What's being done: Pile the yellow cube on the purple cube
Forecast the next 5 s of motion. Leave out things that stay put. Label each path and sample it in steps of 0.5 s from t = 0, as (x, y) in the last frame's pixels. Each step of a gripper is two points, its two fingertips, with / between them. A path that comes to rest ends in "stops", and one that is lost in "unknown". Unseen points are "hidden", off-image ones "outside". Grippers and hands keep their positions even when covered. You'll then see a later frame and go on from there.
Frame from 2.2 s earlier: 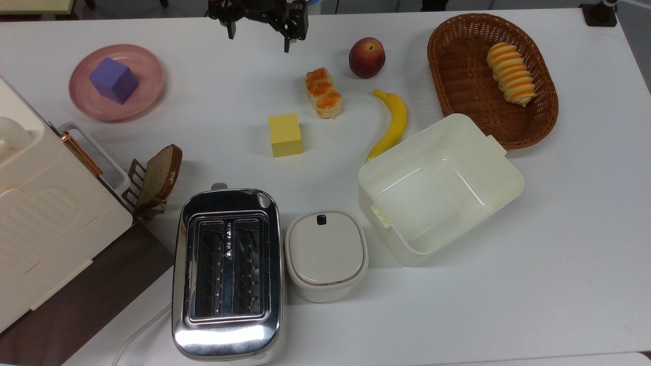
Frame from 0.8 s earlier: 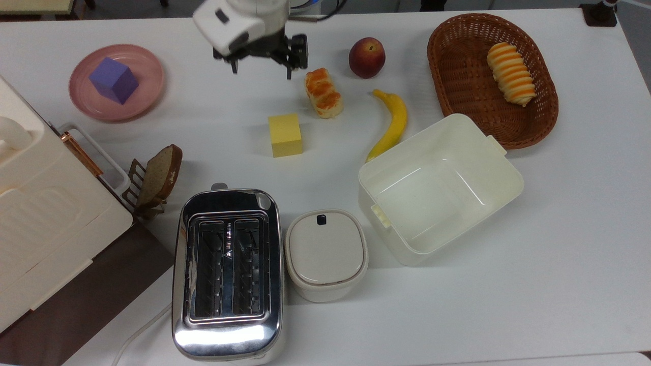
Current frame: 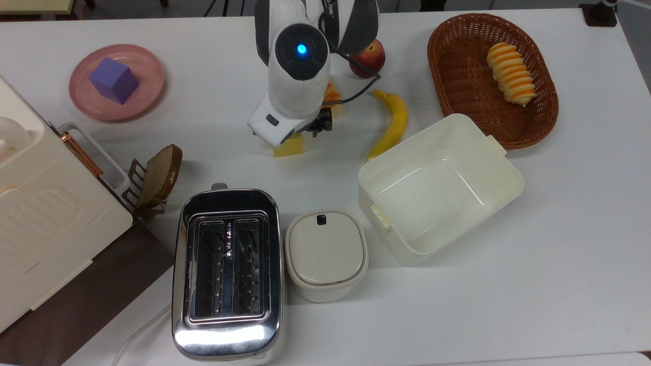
yellow cube: (286, 135) (236, 105) (138, 61) (92, 51) (89, 61) (103, 73) (101, 75) (102, 76) (91, 80) stops
purple cube: (114, 80) (114, 80) (114, 80) (114, 80) (117, 84) (128, 96) stops
gripper: (270, 133)/(312, 130) (238, 118)/(266, 120) (104, 48)/(134, 53) (69, 43)/(95, 49) (75, 58)/(101, 63) (90, 70)/(116, 74) (86, 70)/(128, 78) (83, 65)/(126, 72) (88, 52)/(135, 58) (117, 31)/(167, 38) (88, 18)/(136, 29)

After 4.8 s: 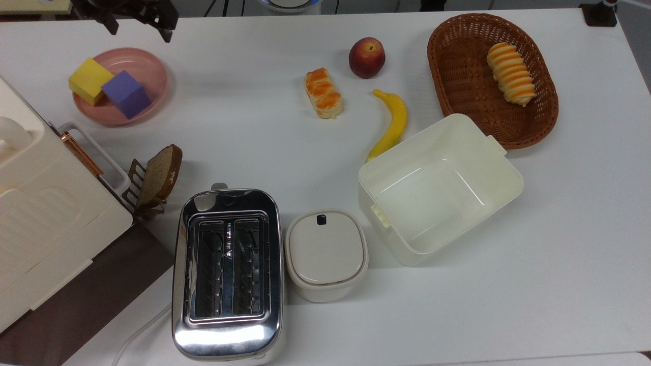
yellow cube: (91, 80) (91, 80) (90, 82) (83, 83) (83, 83) (89, 80) (99, 79) (107, 73) (104, 74) (93, 76) (90, 83)
purple cube: (126, 95) (126, 95) (126, 95) (120, 96) (118, 96) (123, 97) (123, 98) (104, 96) stops
pink plate: (120, 86) (120, 86) (120, 86) (114, 87) (110, 87) stops
gripper: (115, 30)/(165, 37) (56, 15)/(99, 32) (63, 55)/(97, 76) (67, 68)/(100, 89) (70, 73)/(97, 90) (76, 64)/(96, 75) (85, 67)/(105, 77) (97, 65)/(118, 74) (91, 63)/(111, 72) (78, 64)/(99, 73) (65, 61)/(101, 77)

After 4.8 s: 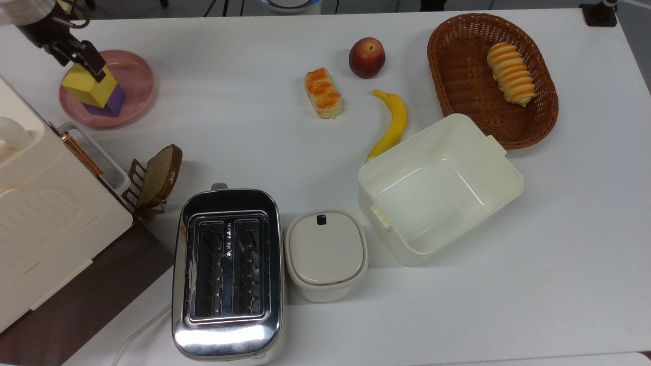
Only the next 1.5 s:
gripper: (68, 63)/(100, 77) (63, 60)/(100, 76) (115, 44)/(163, 58) (204, 30)/(258, 36)

